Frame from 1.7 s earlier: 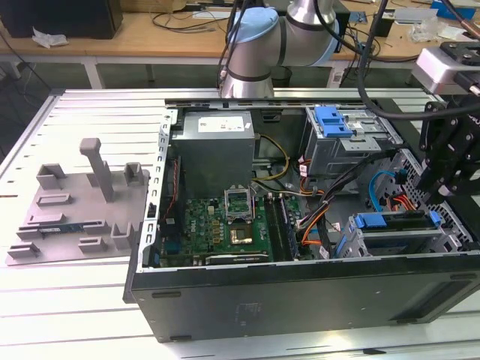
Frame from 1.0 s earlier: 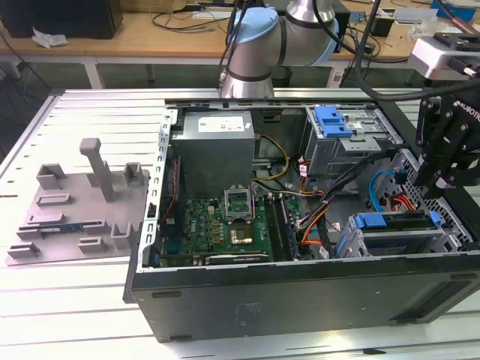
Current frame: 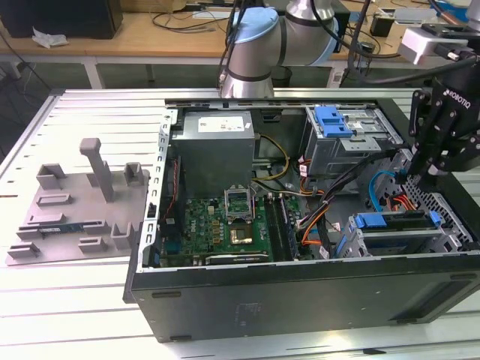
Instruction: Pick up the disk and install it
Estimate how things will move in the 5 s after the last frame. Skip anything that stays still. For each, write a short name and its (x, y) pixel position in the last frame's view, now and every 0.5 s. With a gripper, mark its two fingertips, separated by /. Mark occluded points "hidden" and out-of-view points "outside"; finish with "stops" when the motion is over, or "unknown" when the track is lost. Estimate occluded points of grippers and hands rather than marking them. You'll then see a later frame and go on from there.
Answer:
gripper: (413, 173)/(421, 183) (412, 172)/(420, 182) (412, 172)/(419, 182) (411, 171)/(419, 182) (410, 168)/(422, 184) (410, 168)/(423, 183) (408, 166)/(421, 179) (401, 168)/(415, 181) (397, 174)/(405, 181) stops

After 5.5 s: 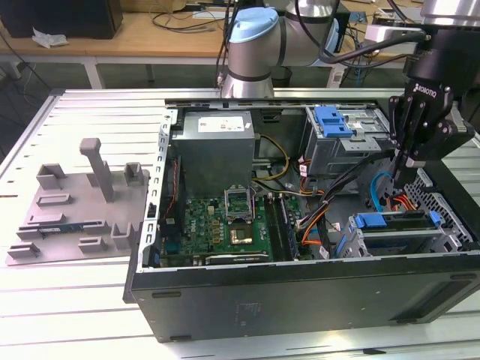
gripper: (399, 177)/(401, 180) (399, 178)/(401, 180) (398, 177)/(401, 180) (398, 177)/(400, 180) (398, 179)/(400, 181) (400, 182)/(402, 185) (401, 185)/(404, 188) (403, 189)/(405, 192) (405, 191)/(407, 194) (404, 194)/(406, 197) (404, 196)/(406, 200)

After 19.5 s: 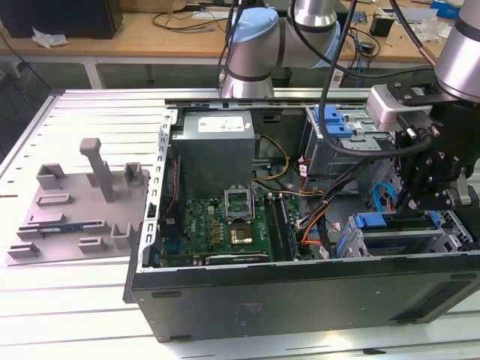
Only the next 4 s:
gripper: (401, 207)/(403, 210) (401, 207)/(403, 211) (401, 208)/(403, 211) (400, 208)/(402, 212) (400, 209)/(402, 213) (399, 208)/(402, 213) (405, 198)/(410, 206) (408, 189)/(413, 198) (403, 193)/(404, 193)

